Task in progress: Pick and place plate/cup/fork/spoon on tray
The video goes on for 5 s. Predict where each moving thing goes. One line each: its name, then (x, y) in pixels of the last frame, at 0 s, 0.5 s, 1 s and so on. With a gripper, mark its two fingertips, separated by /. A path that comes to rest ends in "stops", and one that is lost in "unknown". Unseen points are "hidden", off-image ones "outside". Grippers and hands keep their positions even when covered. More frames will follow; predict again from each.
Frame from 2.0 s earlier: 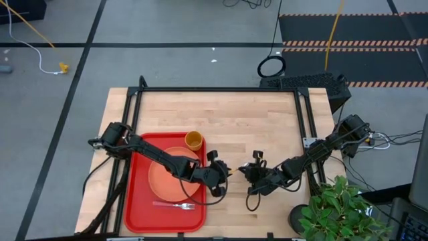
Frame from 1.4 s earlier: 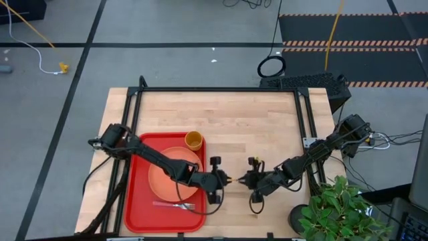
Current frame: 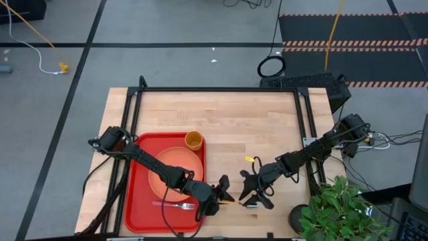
spoon with orange handle: (238, 204) (239, 201) (239, 194) (242, 184) (245, 175) (245, 173) (244, 172) (243, 172) (242, 174) (241, 175) (224, 190)
robot's left gripper: (234, 202)/(233, 203) (236, 198)/(235, 199) (236, 188)/(235, 191) (226, 173)/(225, 182) (223, 169)/(224, 176) (229, 169)/(229, 183) (231, 170)/(231, 181) (227, 166)/(228, 176) (227, 169)/(227, 175) (227, 171)/(227, 175) (213, 194)/(212, 197)
robot's right gripper: (241, 205)/(238, 200) (239, 203)/(238, 202) (240, 197)/(239, 197) (250, 182)/(250, 182) (245, 172)/(245, 172) (240, 176)/(240, 176) (239, 172)/(239, 171) (238, 172)/(238, 172) (238, 173)/(238, 172) (237, 175)/(237, 173) (246, 193)/(245, 186)

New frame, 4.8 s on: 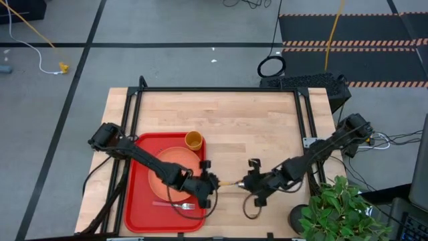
spoon with orange handle: (231, 183) (210, 204) (189, 224) (173, 224) (168, 220) (173, 218) (176, 216) (176, 214) (174, 215) (172, 216) (171, 217)
robot's left gripper: (220, 182)/(220, 185) (194, 216)/(194, 217) (184, 223)/(184, 225) (163, 226)/(164, 228) (159, 221)/(160, 222) (160, 221)/(161, 223) (162, 215)/(164, 221) (174, 212)/(175, 214) (172, 212)/(172, 212) (169, 216)/(169, 216) (185, 208)/(185, 208)
robot's right gripper: (242, 188)/(241, 181) (250, 196)/(249, 189) (249, 194)/(247, 187) (248, 194)/(247, 187) (246, 191)/(245, 184) stops

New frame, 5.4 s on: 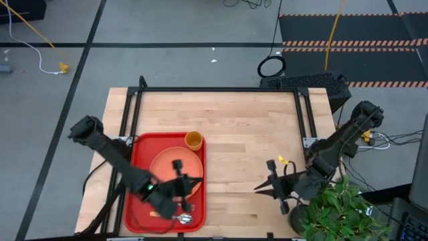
robot's left gripper: (202, 178)/(202, 179) (220, 170)/(220, 171) (217, 161)/(217, 162) (194, 160)/(194, 160) (182, 164)/(182, 164) (178, 162)/(178, 163) (177, 162)/(177, 162) (173, 164)/(173, 164) (171, 161)/(171, 161) (172, 159)/(172, 159) (172, 158)/(172, 158)
robot's right gripper: (256, 192)/(255, 190) (263, 172)/(263, 172) (267, 161)/(267, 161) (263, 155)/(263, 155) (264, 155)/(264, 155) (263, 151)/(263, 151) (263, 142)/(263, 142) (264, 141)/(264, 141) (266, 139)/(266, 139) (270, 132)/(270, 132) (268, 138)/(268, 138)

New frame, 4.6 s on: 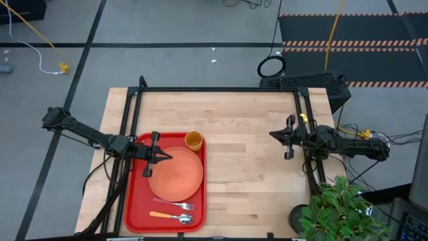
robot's left gripper: (172, 158)/(172, 159) (172, 158)/(172, 158) (174, 151)/(174, 152) (176, 147)/(176, 147) (175, 142)/(175, 142) (170, 142)/(170, 142) (166, 142)/(166, 142) stops

